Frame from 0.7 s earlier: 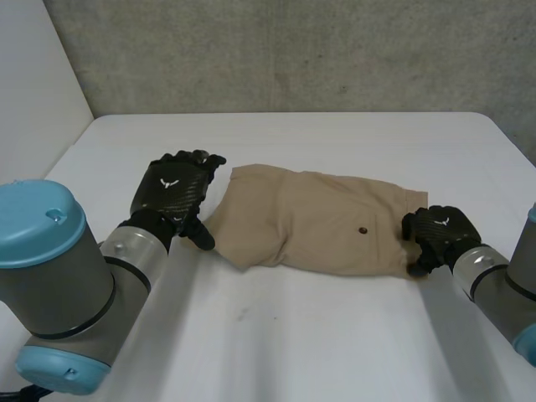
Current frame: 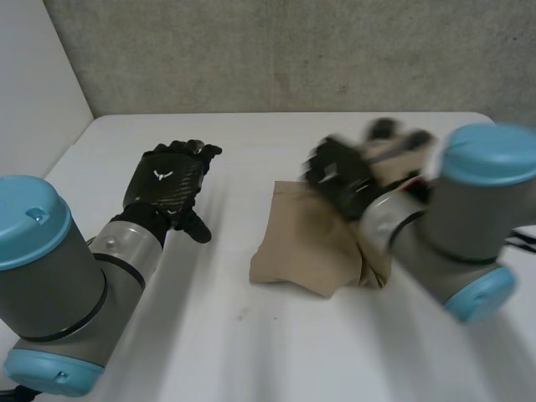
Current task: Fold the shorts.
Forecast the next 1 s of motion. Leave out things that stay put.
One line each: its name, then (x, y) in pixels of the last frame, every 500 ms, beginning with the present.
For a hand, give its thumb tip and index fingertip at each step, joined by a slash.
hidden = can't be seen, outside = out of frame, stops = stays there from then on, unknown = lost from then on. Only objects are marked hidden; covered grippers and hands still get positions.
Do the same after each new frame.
tan shorts: (338, 218) (322, 233) (316, 241)
left black-gloved robot hand: (206, 239)/(219, 151) (266, 216)/(286, 135) (285, 241)/(298, 171)
right black-gloved robot hand: (339, 209)/(308, 178) (346, 216)/(321, 157) (353, 239)/(331, 173)

